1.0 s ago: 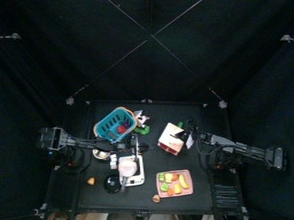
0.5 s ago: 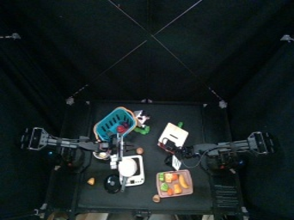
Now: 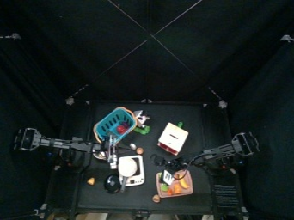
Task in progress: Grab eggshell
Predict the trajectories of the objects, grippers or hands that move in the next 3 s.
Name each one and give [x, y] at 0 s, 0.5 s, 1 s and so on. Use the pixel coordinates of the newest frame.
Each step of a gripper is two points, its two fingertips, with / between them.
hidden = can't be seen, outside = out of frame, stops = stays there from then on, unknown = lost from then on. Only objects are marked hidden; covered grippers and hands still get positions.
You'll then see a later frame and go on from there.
robot's left gripper: [129, 147]/[129, 153] [127, 149]/[127, 156] [126, 149]/[126, 156] [126, 149]/[126, 156] [126, 149]/[125, 156] [125, 149]/[124, 156] [121, 151]/[120, 158]
robot's right gripper: [160, 182]/[161, 179] [159, 203]/[160, 197] [156, 204]/[158, 192] [154, 203]/[156, 192] [153, 201]/[155, 191] [153, 199]/[154, 194] [153, 196]/[153, 192]

